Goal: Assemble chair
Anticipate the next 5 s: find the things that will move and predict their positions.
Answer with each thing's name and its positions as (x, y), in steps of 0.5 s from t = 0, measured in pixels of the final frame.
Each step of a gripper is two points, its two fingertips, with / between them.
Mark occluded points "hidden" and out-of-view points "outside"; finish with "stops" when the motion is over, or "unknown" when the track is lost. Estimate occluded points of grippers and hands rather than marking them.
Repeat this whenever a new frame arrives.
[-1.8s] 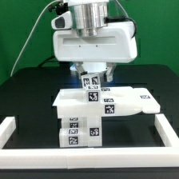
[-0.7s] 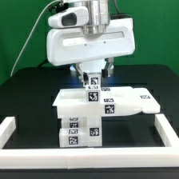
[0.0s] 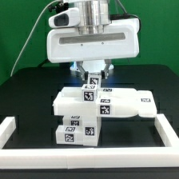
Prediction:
white tagged cube nut: (94, 82) (93, 82) (93, 82) (93, 82) (93, 82) (95, 81) (97, 81) (99, 81) (99, 81) (100, 81) (101, 81)
gripper: (89, 79)/(101, 79) (89, 79)/(98, 80) (86, 80)/(102, 81) (82, 81)/(110, 80) (82, 81)/(106, 80) (88, 81)/(101, 81) (88, 81)/(100, 81) (89, 81)/(102, 81) (88, 81)/(116, 80) (93, 81)/(118, 78) (96, 81)/(112, 79)

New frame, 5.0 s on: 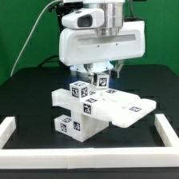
white chair assembly: (97, 109) (98, 108) (97, 108) (96, 108) (96, 108) (96, 108) (96, 108) (95, 108) stops
gripper: (96, 81)/(112, 79) (98, 80)/(110, 80) (97, 80)/(108, 81) (98, 80)/(107, 81) (88, 82)/(114, 80) (89, 83)/(116, 79) (96, 82)/(108, 81) (98, 82)/(109, 82) (99, 81)/(109, 83) (94, 81)/(121, 80) (91, 83)/(118, 80)

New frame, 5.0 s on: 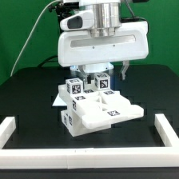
white chair assembly: (93, 107) (95, 107) (96, 107) (95, 106) (95, 106) (95, 106) (95, 105) (92, 105) stops
white tagged cube nut: (102, 82) (104, 82) (105, 82) (107, 83) (107, 83) (107, 83) (107, 83) (108, 83) (109, 83) stops
gripper: (91, 83)/(118, 80) (98, 82)/(111, 82) (101, 82)/(110, 83) (100, 82)/(110, 83) (94, 83)/(121, 83) (94, 84)/(122, 82) (102, 83)/(114, 83) (104, 83)/(113, 83) (106, 82)/(114, 84) (98, 83)/(126, 82) (99, 85)/(126, 82)

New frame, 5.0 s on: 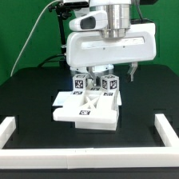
white chair assembly: (91, 104) (93, 104) (94, 103) (95, 103) (96, 103) (96, 102) (96, 102) (96, 102) (98, 101) (101, 100) (105, 99)
white tagged cube nut: (110, 83) (113, 83) (113, 83) (113, 83) (114, 83) (116, 83) (116, 83) (116, 83) (118, 82) (119, 82) (122, 82)
gripper: (99, 85)/(126, 82) (107, 83)/(119, 83) (107, 83)/(119, 83) (108, 83)/(119, 84) (110, 83)/(118, 84) (103, 83)/(127, 84) (103, 84)/(131, 82) (103, 84)/(130, 82) (111, 83)/(124, 83) (113, 82)/(124, 83) (115, 82)/(124, 83)

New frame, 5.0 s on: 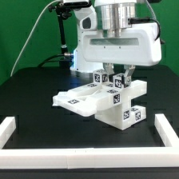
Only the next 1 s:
white chair assembly: (105, 99) (112, 99) (117, 98)
white tagged cube nut: (122, 82) (127, 82) (130, 82)
gripper: (115, 82)/(124, 83) (116, 82)/(125, 83) (126, 82)/(129, 85)

